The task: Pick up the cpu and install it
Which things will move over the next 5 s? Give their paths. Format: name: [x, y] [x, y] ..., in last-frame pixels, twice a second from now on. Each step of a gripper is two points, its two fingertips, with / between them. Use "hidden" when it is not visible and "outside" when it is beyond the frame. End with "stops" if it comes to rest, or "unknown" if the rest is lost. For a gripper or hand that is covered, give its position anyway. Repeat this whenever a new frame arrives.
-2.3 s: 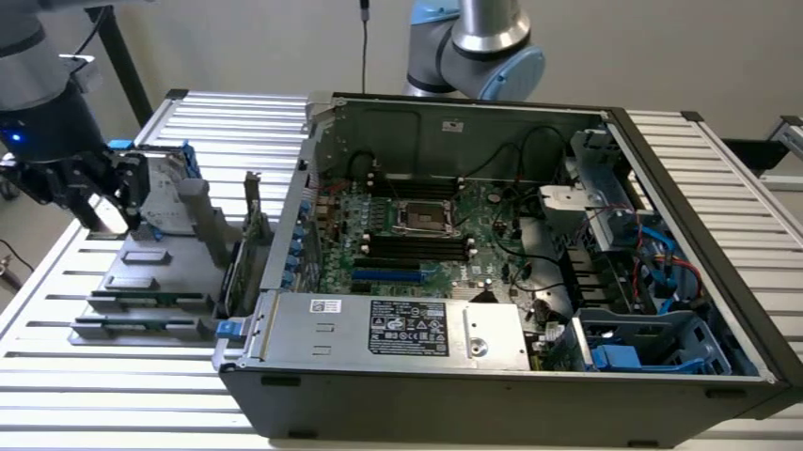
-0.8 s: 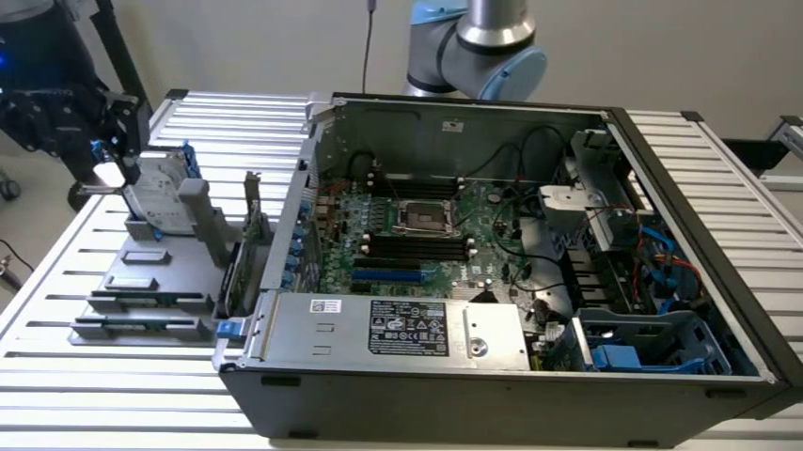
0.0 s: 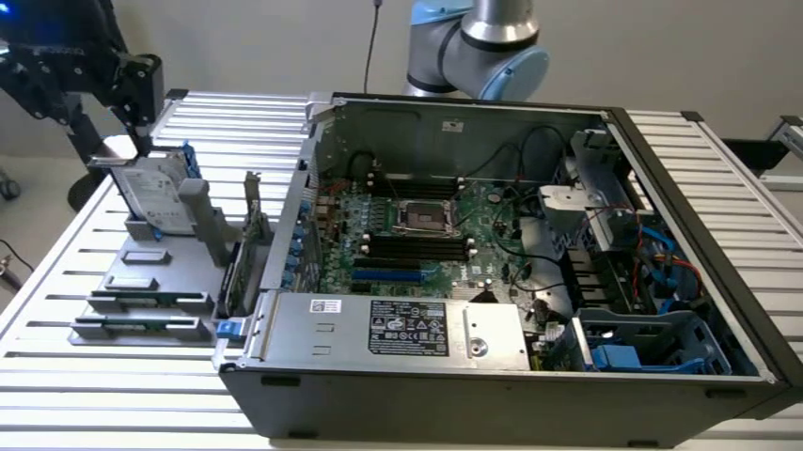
square silver CPU: [119, 148] [138, 139] [159, 136] [181, 137] [203, 137] [225, 137] [248, 137] [270, 137] [292, 138] [313, 135] [329, 133]
gripper: [147, 154]/[103, 153] [164, 144]/[120, 143] [186, 143]/[141, 141] [208, 142]/[163, 141] [230, 142]/[186, 141] [252, 142]/[208, 140] [274, 141]/[230, 140] [296, 141]/[252, 140] [319, 141]/[275, 140] [340, 139]/[297, 138] [353, 138]/[311, 137]

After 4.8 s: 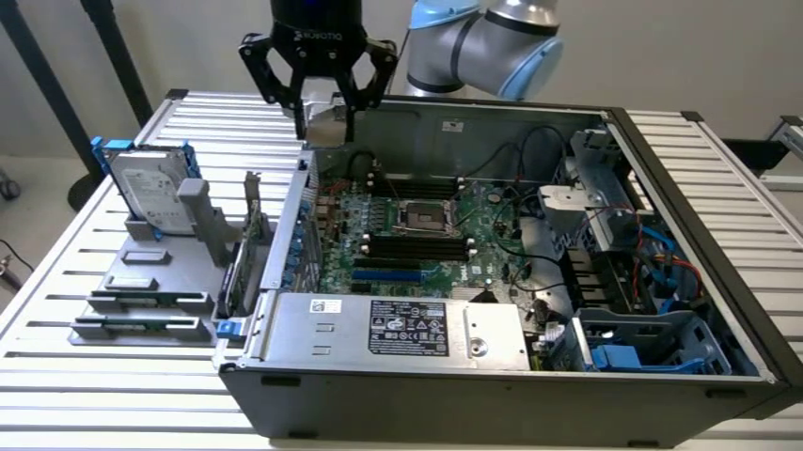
square silver CPU: [325, 134] [337, 133] [354, 133] [373, 134] [392, 136] [405, 140] [417, 144] [428, 147] [427, 150] [428, 153] [430, 156]
gripper: [349, 139]/[307, 137] [359, 138]/[319, 137] [375, 138]/[337, 137] [393, 139]/[356, 138] [411, 141]/[375, 140] [429, 144]/[393, 143] [445, 149]/[410, 148] [445, 152]/[411, 151] [443, 155]/[410, 153] [442, 157]/[409, 155] [445, 161]/[413, 160]

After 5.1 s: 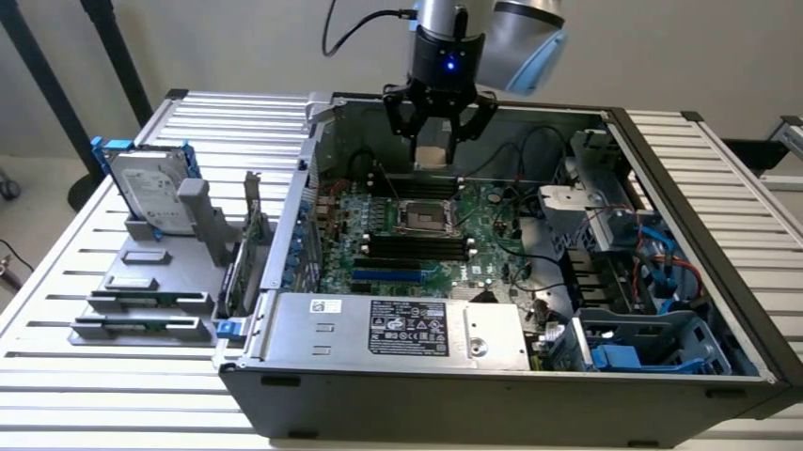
square silver CPU: [430, 157] [433, 159] [434, 159] [434, 159] [434, 160] [432, 164] [431, 169] [430, 174] [429, 178] stops
gripper: [447, 162]/[415, 161] [450, 164]/[418, 163] [450, 164]/[418, 163] [450, 164]/[418, 163] [450, 165]/[418, 163] [447, 169]/[415, 168] [447, 175]/[415, 172] [447, 179]/[415, 174] [446, 184]/[415, 177] [446, 188]/[415, 180] [445, 192]/[416, 183]

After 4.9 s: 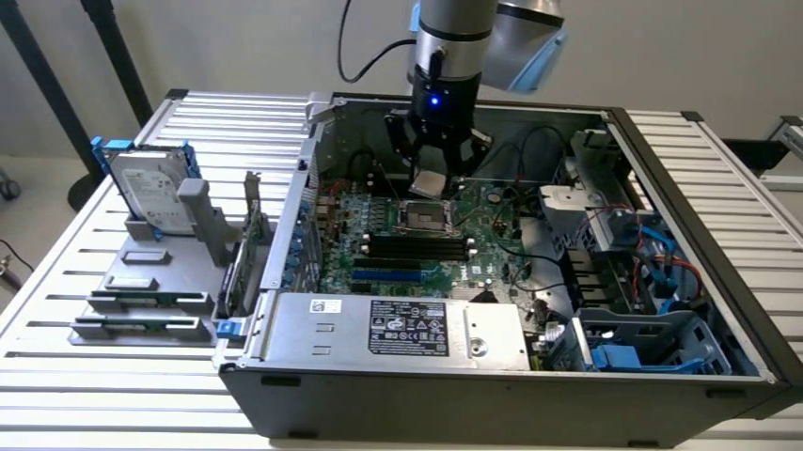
gripper: [445, 192]/[416, 182] [444, 194]/[416, 183] [443, 196]/[415, 183] [441, 198]/[415, 184] [440, 199]/[416, 184] [439, 201]/[417, 184] [438, 203]/[418, 185] [438, 204]/[420, 185] stops

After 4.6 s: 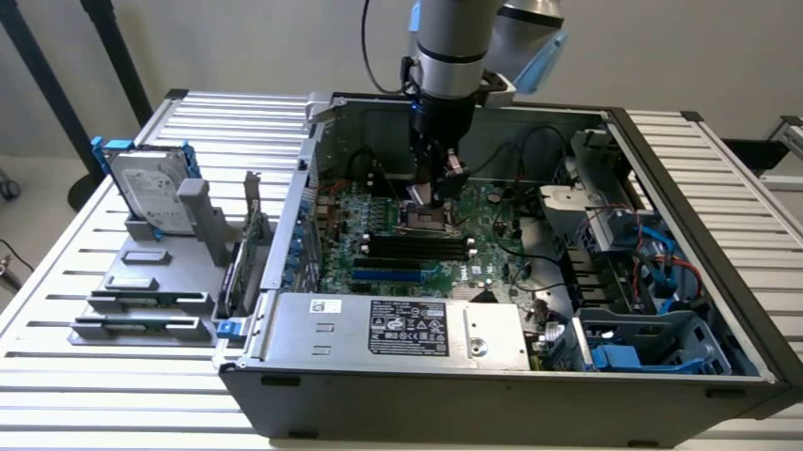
square silver CPU: [428, 193] [428, 194] [428, 196] [429, 200] [429, 203] [429, 206] stops
gripper: [435, 208]/[423, 187] [434, 209]/[424, 188] [433, 211]/[426, 190] [432, 214]/[427, 193] [431, 217]/[429, 196] [429, 220]/[428, 198] [429, 223]/[427, 201] stops

